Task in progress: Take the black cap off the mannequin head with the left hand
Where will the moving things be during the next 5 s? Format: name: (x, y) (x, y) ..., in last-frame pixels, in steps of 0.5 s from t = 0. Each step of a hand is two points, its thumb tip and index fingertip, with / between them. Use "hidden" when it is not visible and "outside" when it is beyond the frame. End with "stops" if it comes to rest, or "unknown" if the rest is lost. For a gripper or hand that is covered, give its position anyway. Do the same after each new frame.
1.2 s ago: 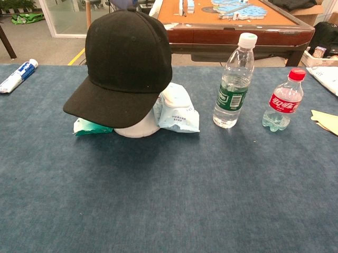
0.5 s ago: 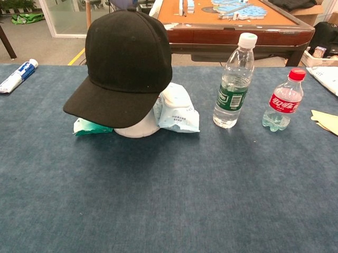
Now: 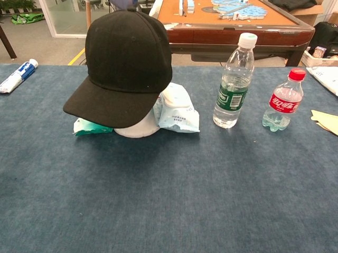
black baseball cap: (123, 70) (123, 70) (123, 70) (124, 71) (123, 70) (123, 70) (123, 66) (124, 60) (126, 52) (124, 45) (123, 39)
left robot hand: outside (32, 134)/(41, 108) (55, 130)/(64, 103) (77, 132)/(79, 106) (91, 129)/(97, 102) (104, 126)/(108, 99) (104, 117)/(108, 88) (102, 105)/(108, 83) (101, 90)/(108, 79) (105, 79)/(110, 68) (106, 58)/(110, 48)

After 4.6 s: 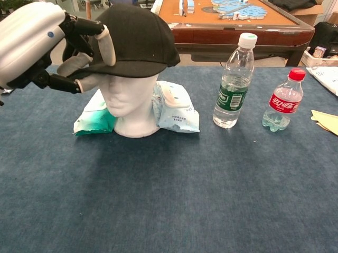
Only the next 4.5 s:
black baseball cap: (124, 44) (123, 38) (120, 33) (118, 32) (117, 30) (111, 24) (79, 21) (24, 54) (7, 82) (3, 117)
left robot hand: (105, 76)/(111, 65) (106, 54)/(110, 44) (104, 32)/(107, 22) (102, 16)/(104, 6) (105, 5)/(107, 0) (100, 0)/(103, 0) outside outside outside outside

